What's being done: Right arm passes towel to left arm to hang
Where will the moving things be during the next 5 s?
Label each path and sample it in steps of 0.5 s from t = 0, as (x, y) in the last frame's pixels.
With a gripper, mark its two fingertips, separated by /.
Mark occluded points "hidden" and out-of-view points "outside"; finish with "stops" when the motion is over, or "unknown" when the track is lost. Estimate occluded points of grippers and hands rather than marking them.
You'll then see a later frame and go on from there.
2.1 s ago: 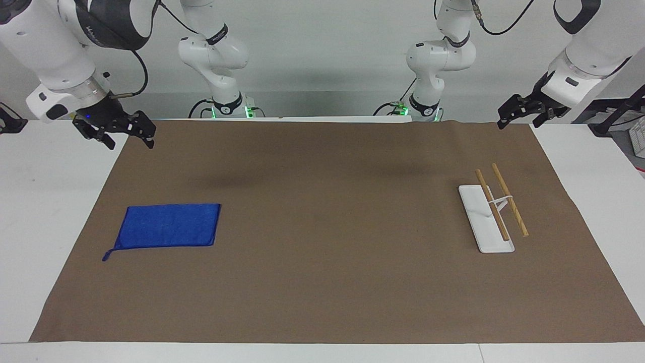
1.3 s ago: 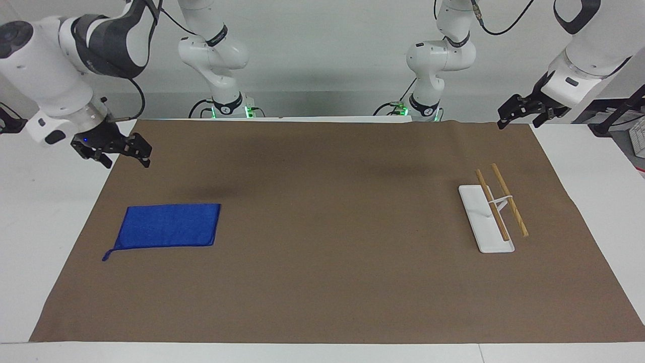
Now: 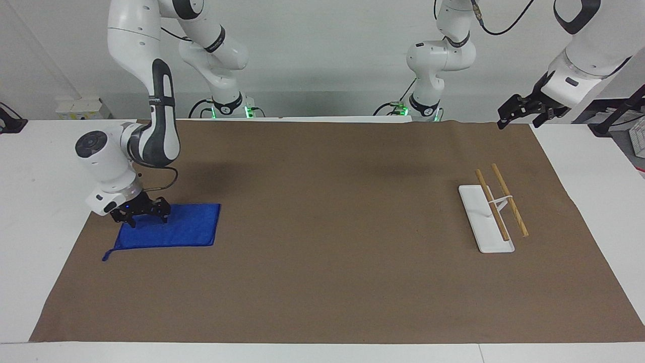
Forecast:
blue towel: (168, 226) (168, 226) (171, 225) (178, 223) (214, 212) (292, 195) (355, 178) (393, 168) (403, 165) stops
robot's left gripper: (502, 126)/(535, 124) (502, 126)/(535, 124) (502, 126)/(535, 124) (502, 126)/(535, 124) (502, 126)/(535, 124) (496, 124)/(528, 121) (467, 165)/(475, 147) (445, 181)/(435, 158) (434, 180)/(421, 156) (425, 180)/(417, 165) (417, 176)/(417, 175)
robot's right gripper: (135, 226)/(165, 222) (139, 225)/(167, 221) (144, 225)/(162, 222) (161, 220)/(163, 220) (199, 199)/(201, 200) (289, 181)/(291, 182) (355, 168)/(356, 169) (394, 155)/(395, 156) stops

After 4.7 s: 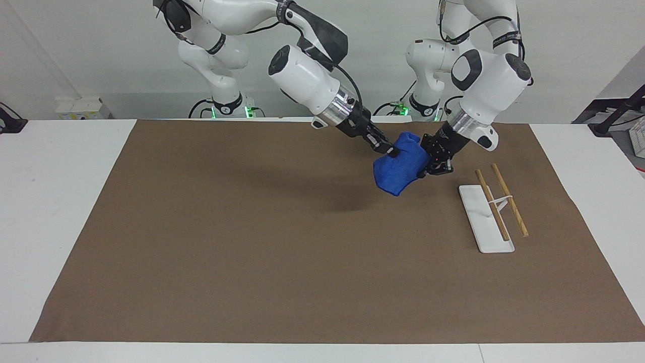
blue towel: (401, 164) (400, 165) (394, 181) (407, 190) (428, 197) (457, 200) (486, 203) (497, 208) (509, 212) (519, 214) (524, 215)
robot's left gripper: (421, 179)/(416, 171) (417, 176)/(417, 175) (419, 177)/(418, 177) (425, 182)/(425, 182) (442, 187)/(442, 186) (474, 194)/(474, 194) (500, 198)/(500, 198) (522, 202)/(522, 202) (541, 205)/(542, 205) (555, 209)/(555, 208) (566, 208)/(567, 208)
robot's right gripper: (396, 154)/(397, 155) (396, 154)/(397, 155) (393, 151)/(398, 159) (354, 167)/(373, 177) (239, 181)/(268, 185) (152, 172)/(185, 174) (104, 153)/(140, 157) (94, 149)/(133, 150) (99, 150)/(137, 150) stops

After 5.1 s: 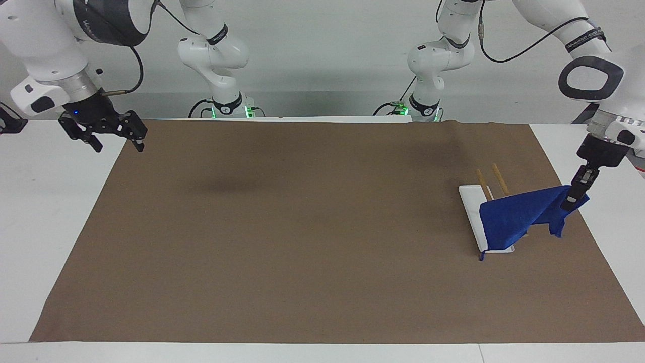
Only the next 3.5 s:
blue towel: (525, 215) (526, 213) (519, 211) (516, 210) (503, 219) stops
robot's left gripper: (568, 208)/(568, 208) (575, 204)/(575, 204) (563, 201)/(563, 200) (559, 195)/(560, 194) (557, 193)/(571, 188) (538, 161)/(567, 157) (499, 126)/(534, 126) (497, 126)/(531, 124)

